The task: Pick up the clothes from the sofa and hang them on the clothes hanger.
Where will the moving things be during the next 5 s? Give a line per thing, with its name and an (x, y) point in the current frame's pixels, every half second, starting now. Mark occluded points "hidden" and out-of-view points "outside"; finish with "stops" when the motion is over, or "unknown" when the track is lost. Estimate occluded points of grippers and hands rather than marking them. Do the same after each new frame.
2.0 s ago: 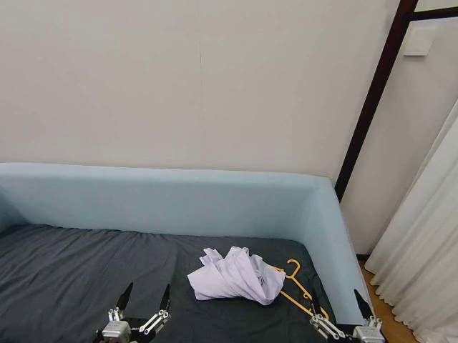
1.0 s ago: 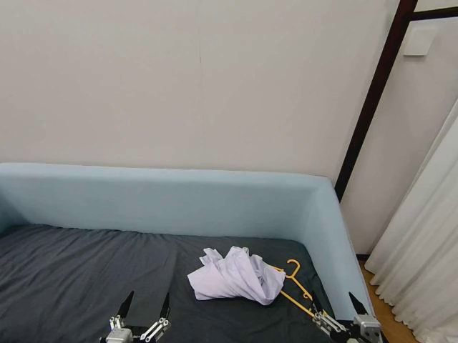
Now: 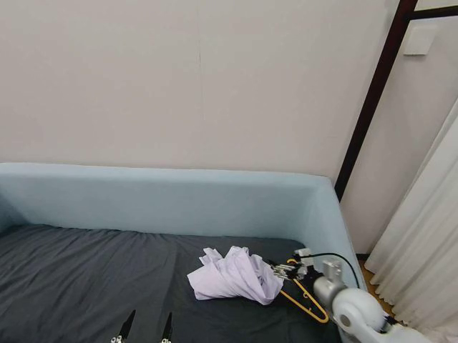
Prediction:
lavender shirt: (237, 277) (237, 277) (237, 277) (236, 276) (233, 270) (254, 230) (230, 209) (249, 213) (293, 251) (256, 275) (245, 285)
robot's left gripper: (149, 322) (146, 326) (145, 328) (143, 326) (144, 325) (144, 320) (140, 314) (142, 312) (140, 315) (130, 319) (131, 322)
robot's right gripper: (283, 260) (253, 263) (252, 269) (252, 267) (250, 249) (250, 167) (244, 133) (274, 136) (268, 202) (190, 247) (189, 244)

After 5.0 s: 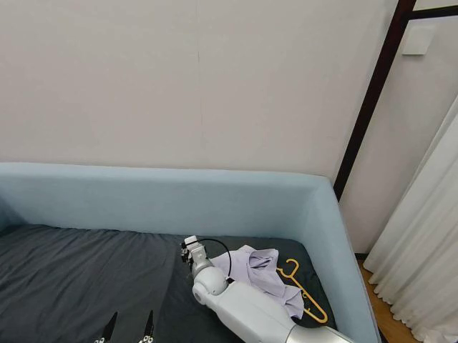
lavender shirt: (245, 285) (240, 289) (240, 289) (240, 289) (240, 289) (240, 289) (240, 288) (239, 279) (238, 258) (247, 233) (233, 228)
robot's left gripper: (131, 322) (132, 323) (135, 324) (139, 329) (137, 333) (138, 333) (138, 334) (143, 332) (147, 323) (149, 310) (156, 291)
robot's right gripper: (189, 244) (170, 245) (242, 233) (280, 250) (283, 252) (278, 256) (277, 255) (272, 232) (258, 196) (255, 150) (230, 130)

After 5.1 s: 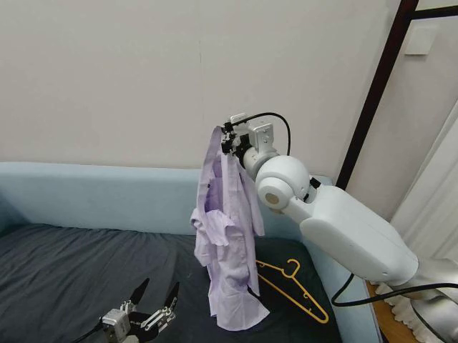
lavender shirt: (229, 228) (228, 231) (227, 235) (228, 237) (228, 238) (228, 239) (228, 241) (225, 237) (221, 208) (218, 189) (219, 211)
robot's left gripper: (158, 290) (163, 275) (194, 265) (206, 253) (216, 256) (217, 260) (210, 259) (173, 236) (153, 159) (171, 113) (137, 131)
robot's right gripper: (225, 131) (231, 139) (230, 145) (232, 149) (235, 151) (235, 153) (241, 156) (253, 161) (258, 146) (272, 101) (272, 128)

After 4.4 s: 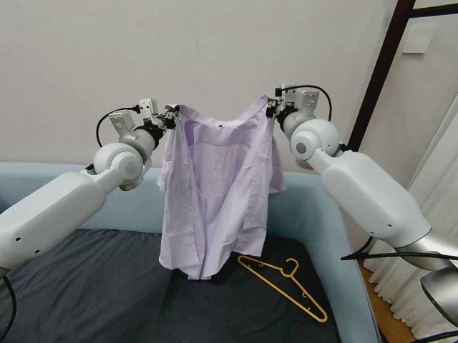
lavender shirt: (218, 184) (219, 207) (219, 229) (219, 254) (219, 282) (218, 293) stops
robot's left gripper: (174, 111) (139, 131) (140, 126) (161, 174) (171, 234) (174, 246) (172, 246) (172, 249) (169, 251) (170, 253) (171, 256)
robot's right gripper: (272, 101) (267, 131) (277, 132) (284, 193) (263, 246) (259, 261) (263, 258) (293, 259) (300, 275) (301, 283) (302, 284)

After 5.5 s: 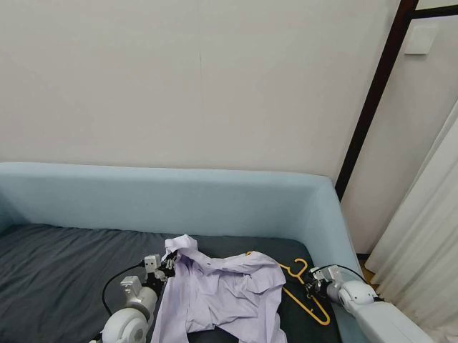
lavender shirt: (218, 294) (218, 294) (218, 294) (216, 292) (217, 292) (216, 293) (215, 291) (213, 289) (211, 287) (210, 286) (206, 283)
orange clothes hanger: (291, 284) (298, 268) (287, 226) (270, 250) (245, 265) (230, 266) (226, 258) (222, 249) (218, 242) (212, 240) (207, 234)
robot's left gripper: (173, 255) (174, 257) (173, 250) (174, 235) (177, 244) (179, 247) (183, 245) (186, 243) (189, 244) (199, 239) (192, 266)
robot's right gripper: (306, 285) (314, 268) (306, 230) (297, 252) (274, 269) (259, 272) (249, 263) (239, 255) (247, 245) (233, 239) (229, 233)

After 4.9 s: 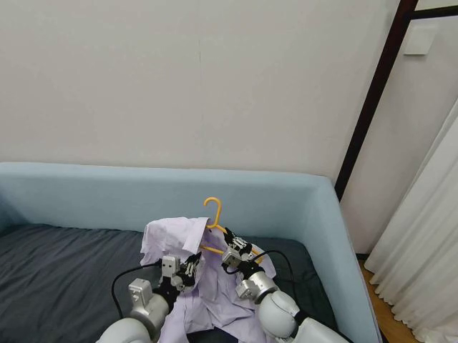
orange clothes hanger: (206, 235) (210, 230) (224, 227) (224, 228) (225, 228) (226, 227) (224, 228) (222, 227) stops
robot's left gripper: (195, 258) (188, 272) (193, 250) (175, 203) (202, 203) (202, 211) (201, 219) (198, 225) (197, 227) stops
robot's right gripper: (228, 234) (231, 229) (253, 227) (245, 226) (251, 227) (251, 225) (248, 227) (246, 226) (245, 226) (250, 237) (270, 270)

